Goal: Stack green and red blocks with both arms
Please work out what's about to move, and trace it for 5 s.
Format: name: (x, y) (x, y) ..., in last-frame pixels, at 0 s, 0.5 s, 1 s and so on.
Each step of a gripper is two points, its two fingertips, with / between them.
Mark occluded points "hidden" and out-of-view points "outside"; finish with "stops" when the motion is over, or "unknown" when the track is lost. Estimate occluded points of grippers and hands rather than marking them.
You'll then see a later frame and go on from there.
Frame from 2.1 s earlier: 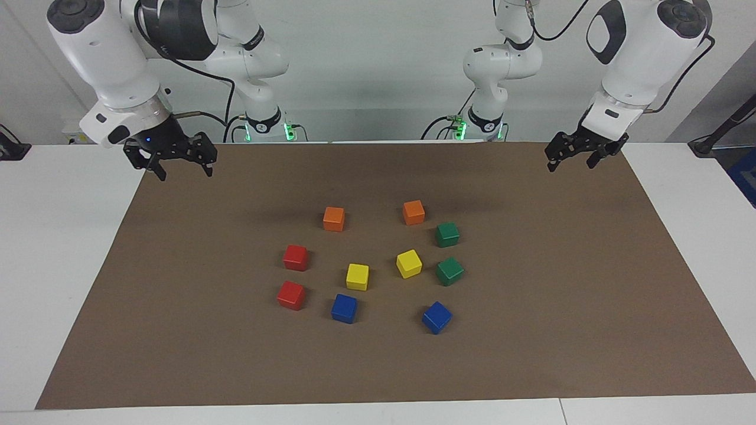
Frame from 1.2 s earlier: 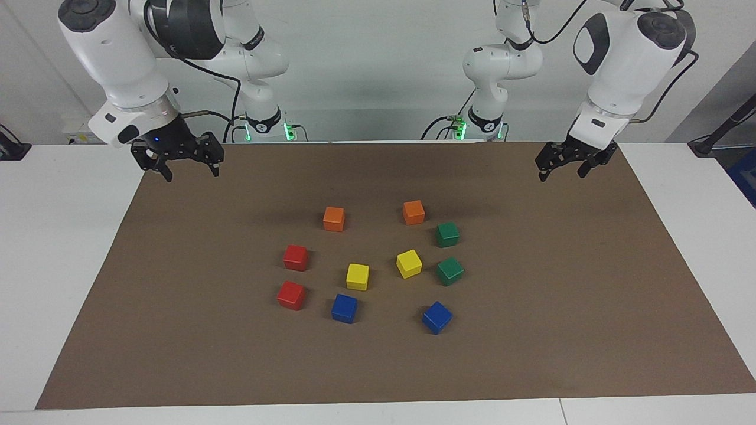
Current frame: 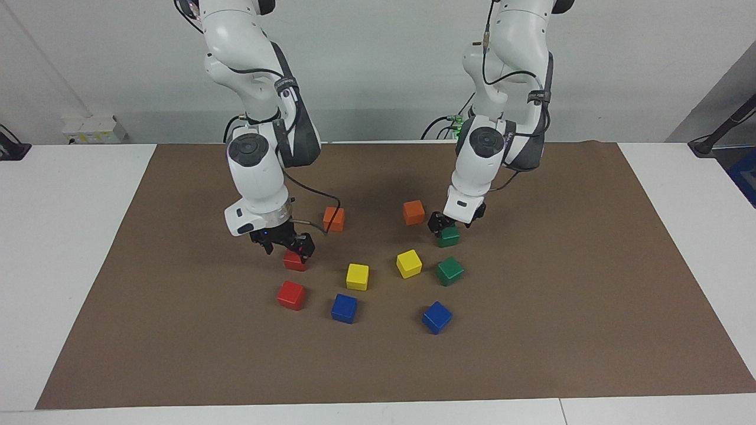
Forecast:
red block: (295, 257) (295, 257) (293, 259) (286, 258) (213, 252) (191, 256) stops
green block: (446, 235) (451, 235) (484, 233) (551, 239) (562, 251) stops
robot's left gripper: (439, 235)/(466, 226) (439, 241)/(459, 234) (468, 237)/(483, 232) (543, 243)/(560, 241) (554, 255)/(571, 253) (553, 256)/(575, 254) (523, 257)/(552, 244) (459, 275)/(482, 255) (452, 285)/(473, 264) (439, 283)/(459, 264) (443, 284)/(461, 266)
robot's right gripper: (271, 253)/(303, 261) (277, 256)/(308, 262) (282, 259)/(304, 262) (274, 260)/(292, 262) (199, 253)/(218, 254) (183, 260)/(202, 260) (178, 259)/(212, 258) (231, 263)/(266, 271) (269, 289)/(302, 300) (272, 298)/(304, 308) (281, 302)/(304, 309)

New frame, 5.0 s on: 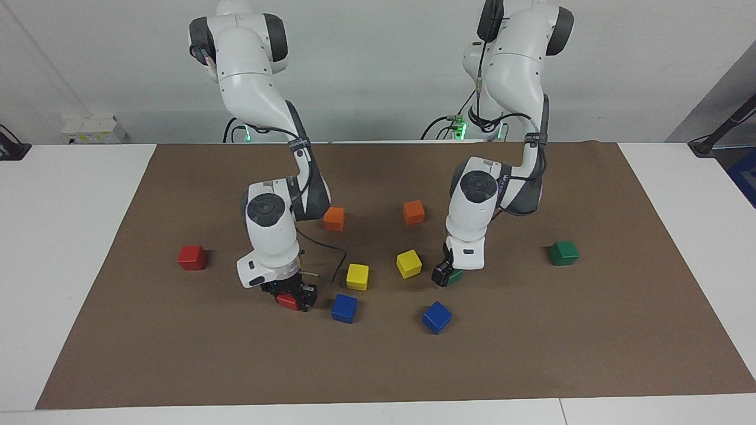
red block: (289, 297) (285, 286) (248, 262) (197, 248) (181, 248) stops
green block: (449, 272) (494, 251) (549, 237) (577, 236) (576, 241) stops
robot's left gripper: (443, 284)/(461, 266) (470, 267)/(484, 255) (564, 237)/(582, 233) (563, 243)/(581, 242) (565, 246)/(584, 245) (563, 248)/(581, 247) (560, 243)/(591, 242) (572, 195)/(607, 193) (565, 178)/(601, 177) stops
robot's right gripper: (282, 302)/(304, 309) (281, 294)/(299, 299) (215, 253)/(237, 254) (172, 250)/(193, 249) (176, 259)/(197, 259) (178, 261)/(198, 261) (172, 258)/(205, 258) (159, 220)/(200, 217) (165, 176)/(208, 171) stops

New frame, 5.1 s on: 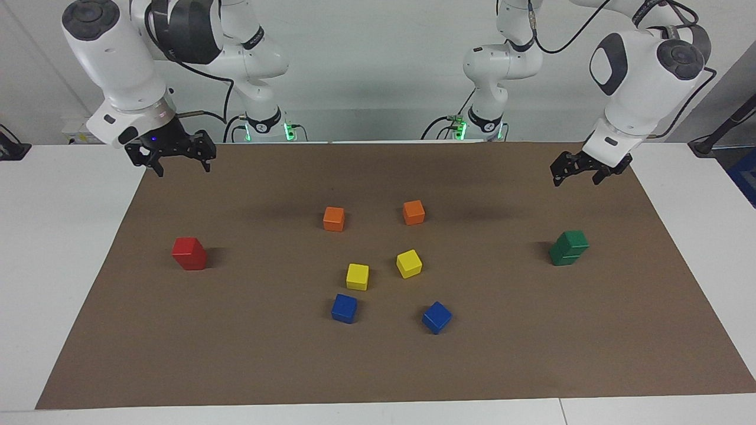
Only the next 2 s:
robot's left gripper: (562, 181)/(598, 179) (560, 175)/(596, 172) (564, 166)/(602, 163) stops

